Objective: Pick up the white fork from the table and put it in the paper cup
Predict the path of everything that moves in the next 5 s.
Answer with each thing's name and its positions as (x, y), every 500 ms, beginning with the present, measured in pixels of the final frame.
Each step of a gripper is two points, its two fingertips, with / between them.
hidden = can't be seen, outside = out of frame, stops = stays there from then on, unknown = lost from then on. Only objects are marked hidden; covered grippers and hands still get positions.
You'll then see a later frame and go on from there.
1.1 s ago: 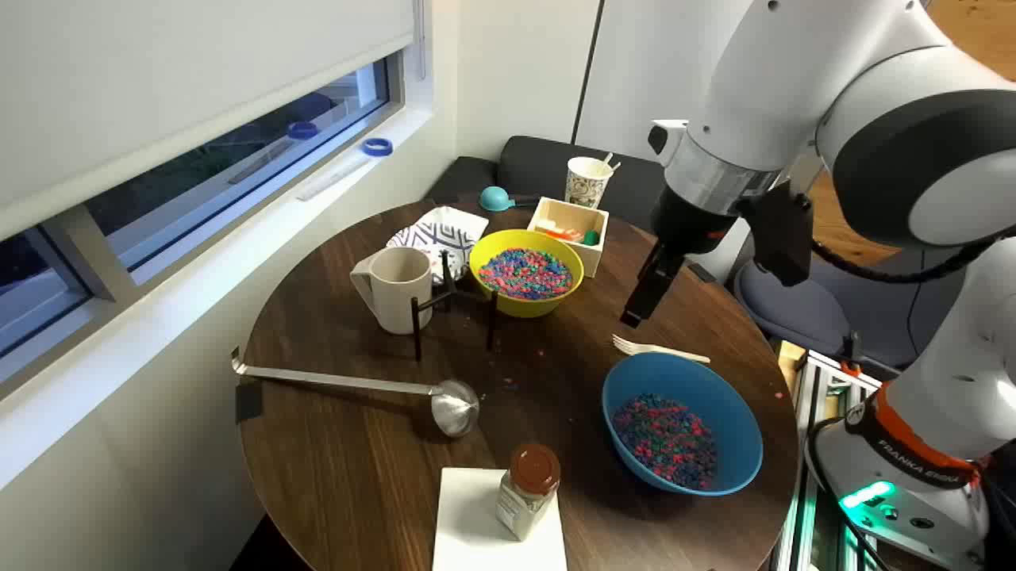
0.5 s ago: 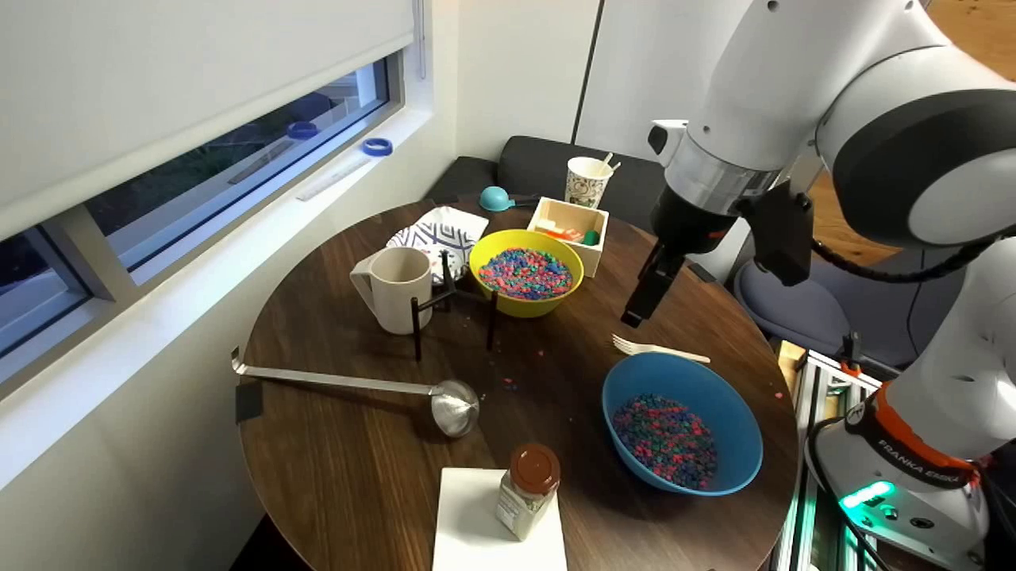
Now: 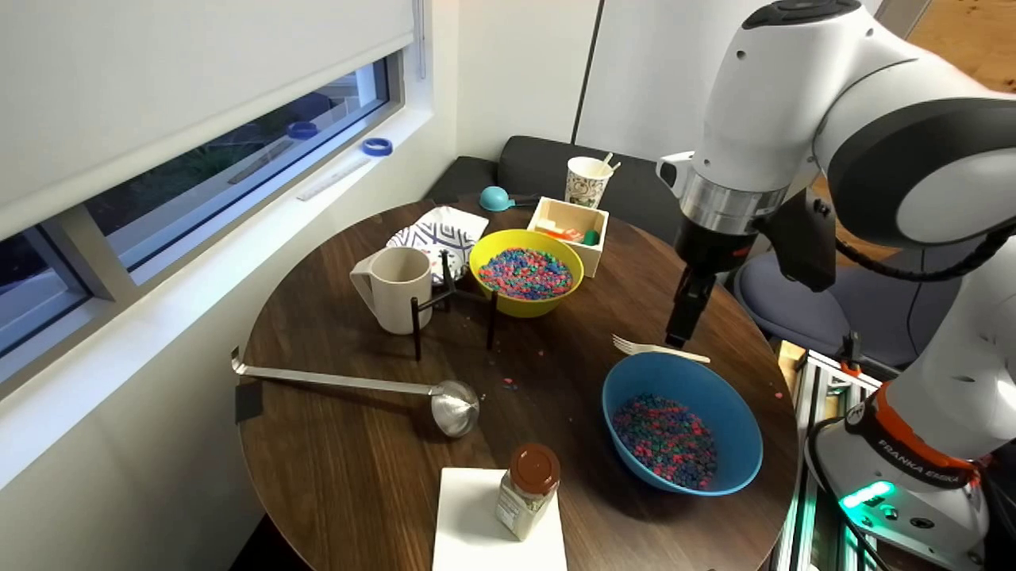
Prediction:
white plastic fork: (659, 349) (659, 349) (659, 349) (659, 349) (659, 349) (660, 336) (662, 299) (665, 262) (668, 237) (674, 213) (660, 183)
gripper: (689, 297)/(675, 341) (701, 295)/(687, 336) (692, 296)/(688, 336) (688, 312)/(687, 353) (674, 327)/(672, 359) (665, 344)/(665, 355) (664, 342)/(664, 348) (665, 277)/(663, 282) (675, 236)/(672, 241) (679, 219)/(675, 224) (674, 173)/(671, 178)

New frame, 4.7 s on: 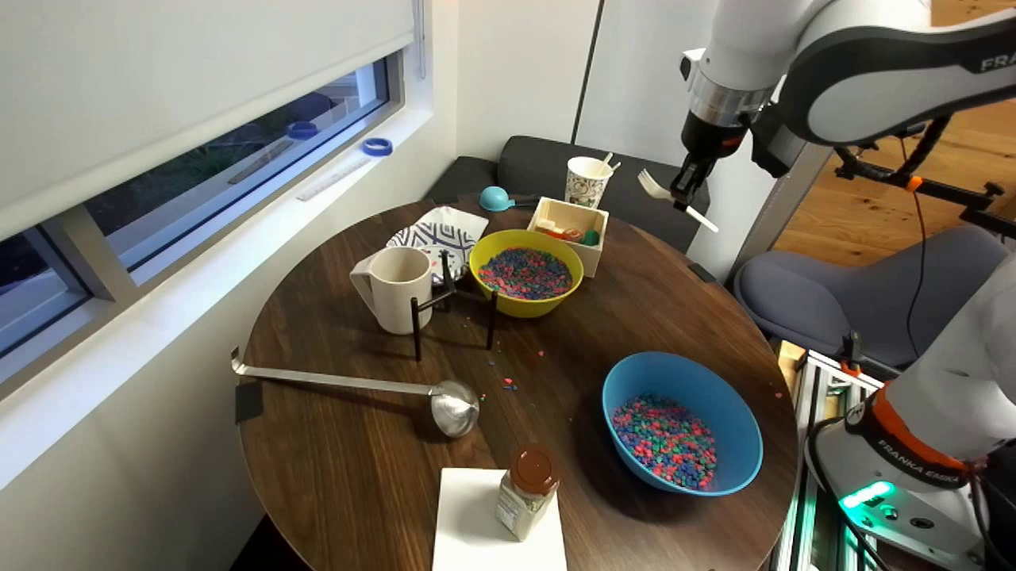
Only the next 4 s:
white plastic fork: (676, 201) (651, 174) (623, 160) (608, 157) (610, 155) (619, 156) (617, 164) (600, 176) (600, 176)
gripper: (683, 202)/(680, 207) (664, 165)/(661, 170) (628, 155)/(625, 160) (612, 154)/(610, 159) (614, 151)/(612, 156) (626, 150)/(625, 155) (627, 151)/(625, 163) (619, 130)/(611, 165) (614, 121)/(595, 156)

